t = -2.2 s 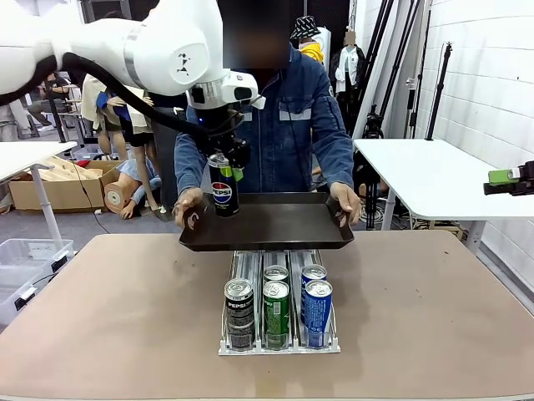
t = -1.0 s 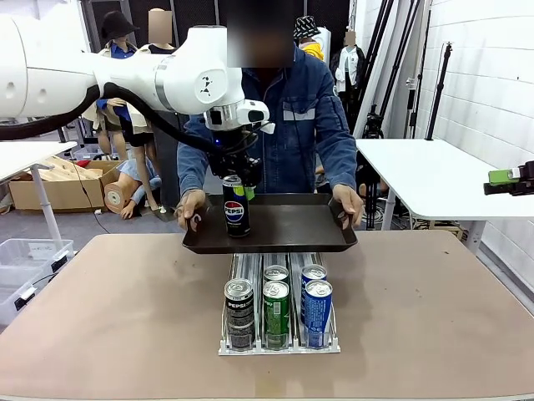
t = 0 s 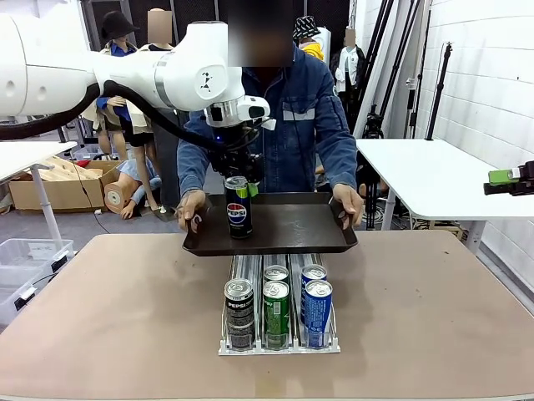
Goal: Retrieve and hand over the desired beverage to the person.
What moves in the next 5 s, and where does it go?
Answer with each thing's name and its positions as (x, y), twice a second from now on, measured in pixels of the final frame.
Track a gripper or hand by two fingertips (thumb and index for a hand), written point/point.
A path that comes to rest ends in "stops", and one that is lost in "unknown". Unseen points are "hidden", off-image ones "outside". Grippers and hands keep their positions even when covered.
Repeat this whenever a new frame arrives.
black Pepsi can: (239, 208) (239, 206) (239, 206) (239, 206) (239, 204) (240, 203) (241, 202) (242, 189) (245, 164) (247, 157) (249, 170)
dark serving tray: (270, 224) (269, 223) (269, 223) (269, 222) (269, 221) (270, 220) (271, 219) (272, 207) (273, 183) (273, 173) (270, 183)
hand on the left: (189, 216)/(184, 230) (189, 215)/(184, 229) (189, 214)/(183, 228) (189, 213)/(183, 227) (189, 212)/(183, 225) (190, 210)/(185, 225) (191, 209)/(185, 223) (194, 197)/(188, 212) (201, 172)/(195, 188) (209, 165)/(204, 178) (216, 177)/(209, 188)
hand on the right: (350, 211)/(355, 226) (350, 211)/(355, 226) (349, 210)/(355, 226) (348, 210)/(354, 225) (349, 209)/(355, 224) (350, 208)/(355, 223) (350, 207)/(356, 222) (349, 196)/(354, 210) (343, 171)/(348, 186) (333, 163)/(339, 177) (324, 175)/(330, 185)
robot's left gripper: (253, 194)/(231, 188) (255, 192)/(228, 184) (254, 172)/(226, 164) (253, 172)/(224, 164) (253, 172)/(225, 164) (253, 172)/(225, 164) (252, 170)/(223, 163) (237, 132)/(206, 133) (190, 110)/(163, 125) (121, 129)/(108, 150) (88, 171)/(85, 192)

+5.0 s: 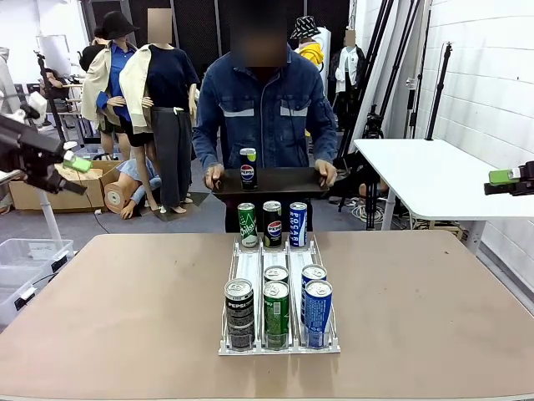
black Pepsi can: (249, 170) (252, 183) (254, 188) stops
dark serving tray: (270, 183) (273, 196) (275, 201) (274, 201) stops
green soda can: (248, 226) (248, 226) (248, 226) (248, 226) (248, 226) (246, 211) (244, 179) (243, 154) (242, 156) (241, 156) (241, 167)
hand on the left: (216, 177)/(209, 188) (221, 190)/(215, 200) (224, 194)/(213, 210) (233, 198)/(218, 218) (247, 206)/(233, 226) (251, 195)/(237, 217) (250, 164)/(235, 185) (253, 144)/(234, 158) (252, 146)/(233, 161) (251, 146)/(232, 161) (250, 155)/(232, 172)
hand on the right: (324, 175)/(330, 185) (321, 191)/(328, 199) (321, 197)/(328, 204) (321, 197)/(327, 205) stops
robot's left gripper: (88, 171)/(85, 192) (76, 197)/(77, 219) stops

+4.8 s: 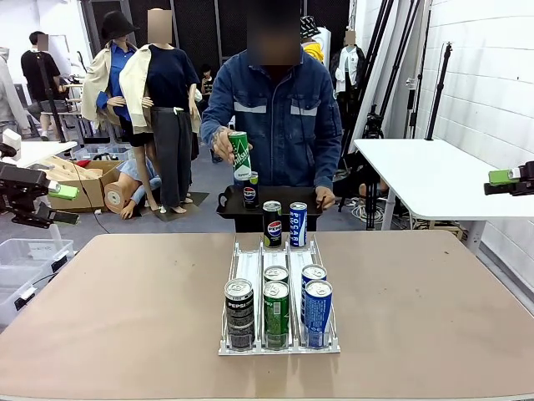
green soda can: (240, 156) (241, 184) (244, 210) (247, 226) stops
hand on the left: (251, 146)/(231, 161) (248, 168)/(232, 189) (251, 191)/(236, 216) (253, 209)/(238, 231) (229, 201)/(208, 221) (216, 195)/(206, 205) (215, 194)/(204, 205) (218, 191)/(207, 202) (221, 189)/(211, 200) stops
robot's right gripper: (484, 190)/(490, 178) (484, 190)/(490, 178) (484, 190)/(490, 178) (484, 190)/(490, 178) (484, 190)/(490, 178) (484, 190)/(490, 178) (484, 190)/(489, 178) (458, 174)/(463, 163) (422, 171)/(420, 159) (382, 181)/(368, 173) (349, 198)/(323, 196)

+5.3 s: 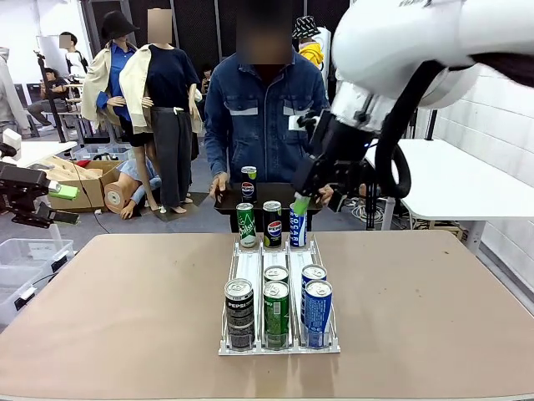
robot's right gripper: (331, 211)/(298, 213) (312, 228)/(276, 235) (294, 244)/(258, 251) (290, 262)/(254, 272) (292, 274)/(255, 285) (293, 280)/(257, 291) (296, 281)/(260, 293) (295, 284)/(259, 296) (295, 288)/(260, 299) stops

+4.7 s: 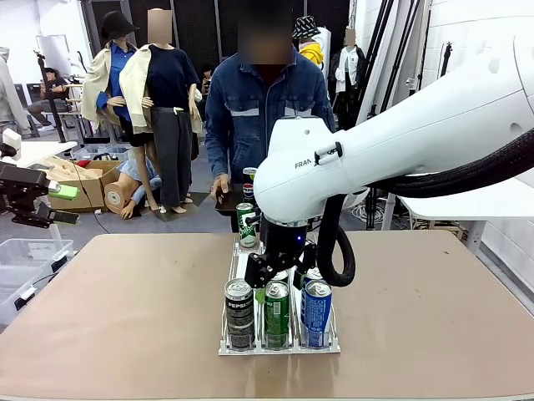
green soda can: (276, 315) (276, 315) (276, 315) (277, 315) (278, 314) (279, 314) (280, 309) (281, 303) (287, 293) (310, 264) (332, 235)
green soda can: (276, 297) (276, 297) (276, 297) (276, 297) (276, 297) (276, 297) (276, 299) (276, 300) (276, 303) (277, 309) (277, 315)
robot's right gripper: (296, 289)/(260, 301) (296, 289)/(260, 301) (296, 289)/(260, 301) (295, 291)/(258, 301) (292, 294)/(261, 303) (288, 297)/(266, 304) (288, 297)/(266, 304) (288, 295)/(266, 302) (293, 276)/(270, 282) (311, 243)/(287, 250) (332, 216)/(308, 223)

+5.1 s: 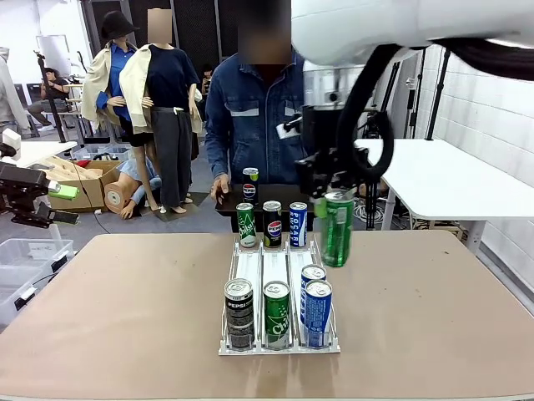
black Pepsi can: (250, 186) (249, 186) (249, 186) (247, 185) (246, 180) (244, 172) (245, 165) (245, 168) (244, 181) (242, 198) (243, 210)
dark serving tray: (270, 200) (270, 200) (270, 199) (268, 198) (266, 193) (266, 186) (269, 180) (271, 184) (272, 199) (272, 215) (275, 227)
green soda can: (337, 229) (400, 227) (435, 233) (448, 238) (447, 238) (447, 238) (447, 238) (447, 238) (447, 238) (439, 226) (419, 196)
hand on the left: (225, 191)/(214, 200) (224, 191)/(213, 200) (224, 191)/(212, 200) (223, 189)/(211, 199) (222, 184)/(209, 194) (221, 174)/(207, 186) (222, 167)/(206, 180) (221, 170)/(202, 183) (216, 185)/(195, 197) (211, 202)/(188, 214) (209, 213)/(185, 226)
hand on the right: (322, 194)/(327, 204) (322, 195)/(325, 205) (321, 194)/(325, 204) (320, 193)/(323, 203) (318, 187)/(321, 198) (320, 178)/(323, 189) (325, 169)/(329, 182) (332, 172)/(337, 187) (341, 185)/(347, 199) (348, 198)/(355, 213) (353, 210)/(361, 226)
robot's right gripper: (342, 210)/(319, 218) (409, 207)/(388, 217) (453, 216)/(435, 224) (455, 218)/(438, 226) (455, 218)/(437, 226) (455, 218)/(437, 226) (455, 218)/(437, 226) (455, 218)/(437, 226) (455, 218)/(437, 226) (451, 213)/(433, 221) (426, 178)/(409, 185)

